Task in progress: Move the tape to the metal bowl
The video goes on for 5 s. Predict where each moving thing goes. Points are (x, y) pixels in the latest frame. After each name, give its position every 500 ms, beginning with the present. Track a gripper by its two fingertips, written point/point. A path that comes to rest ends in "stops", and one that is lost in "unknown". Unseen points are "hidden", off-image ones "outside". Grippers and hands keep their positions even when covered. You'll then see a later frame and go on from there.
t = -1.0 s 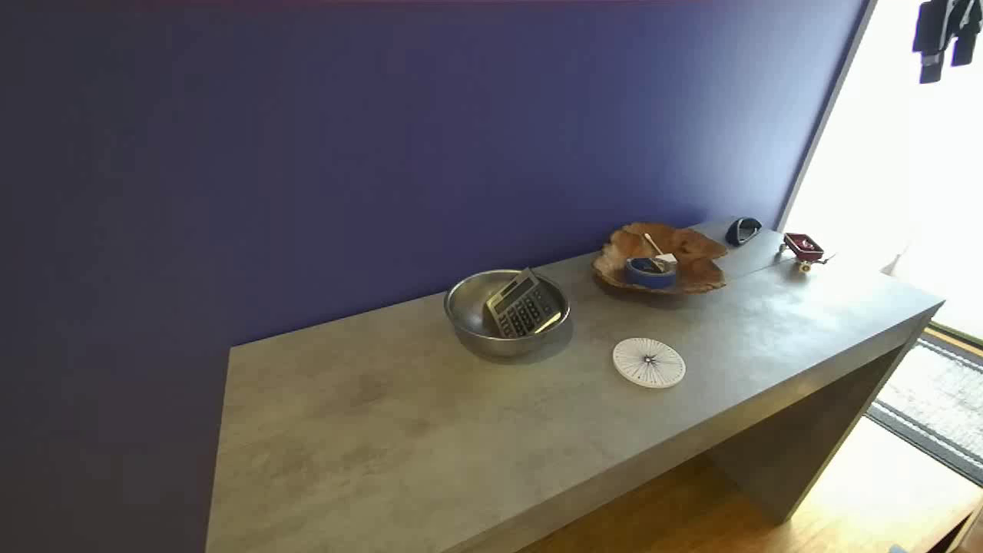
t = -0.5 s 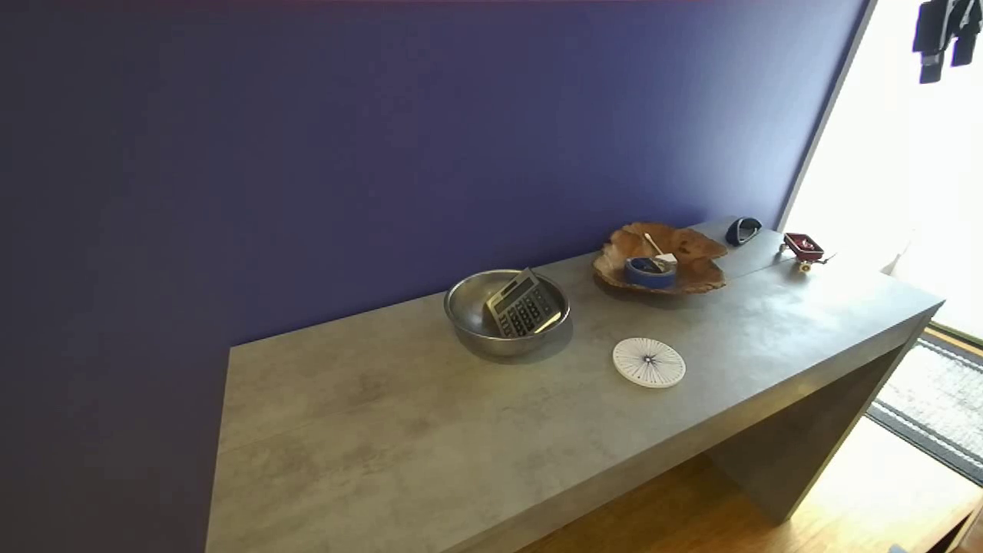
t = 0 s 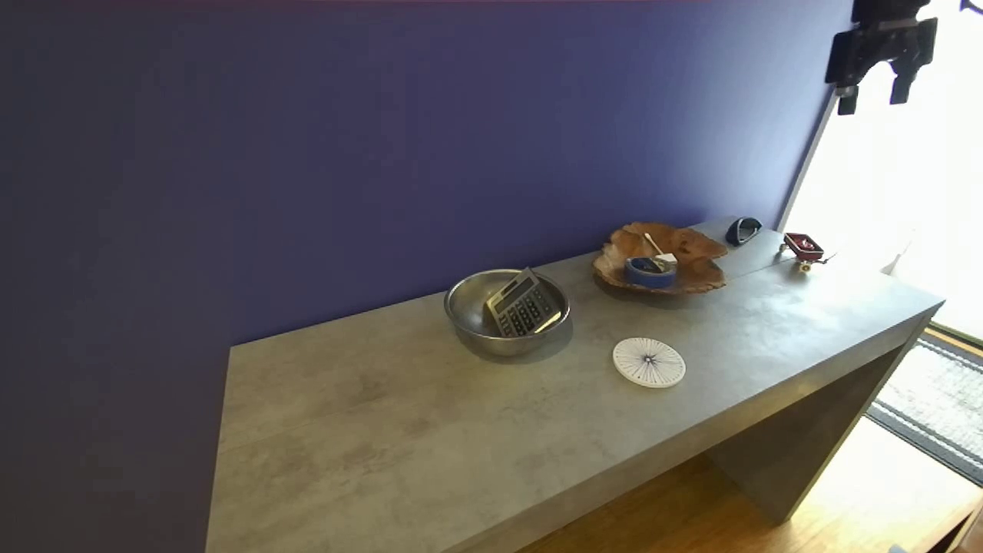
blue tape roll: (651, 272) (651, 272) (651, 272) (651, 272) (651, 272) (651, 272) (651, 272) (650, 271) (647, 269) (641, 222) (624, 235)
gripper: (897, 104)/(849, 115) (787, 167)/(739, 178) (775, 208)/(728, 224) (711, 241)/(669, 241) (679, 269)/(640, 264) (694, 259)/(654, 253) (696, 269)/(654, 264) (681, 273)/(656, 270) (669, 273)/(663, 272) (662, 226)/(657, 226) (640, 232)/(635, 234)

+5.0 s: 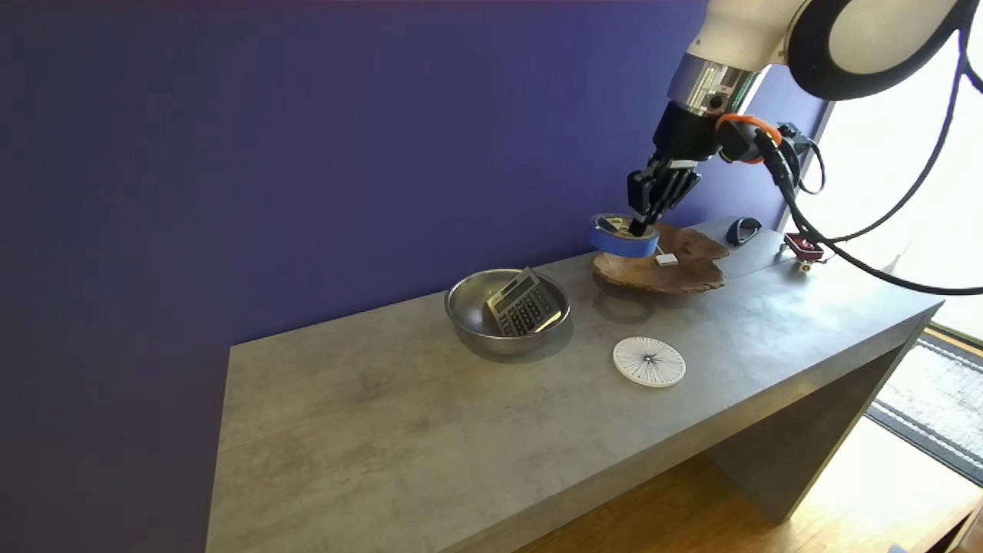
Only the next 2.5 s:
blue tape roll: (624, 235) (578, 244) (533, 252) (485, 302) (461, 306) (474, 313)
gripper: (640, 232)/(635, 234) (639, 241)/(635, 243) (553, 237)/(549, 240) (504, 289)/(499, 292) (485, 294)/(472, 298) (501, 248)/(468, 254)

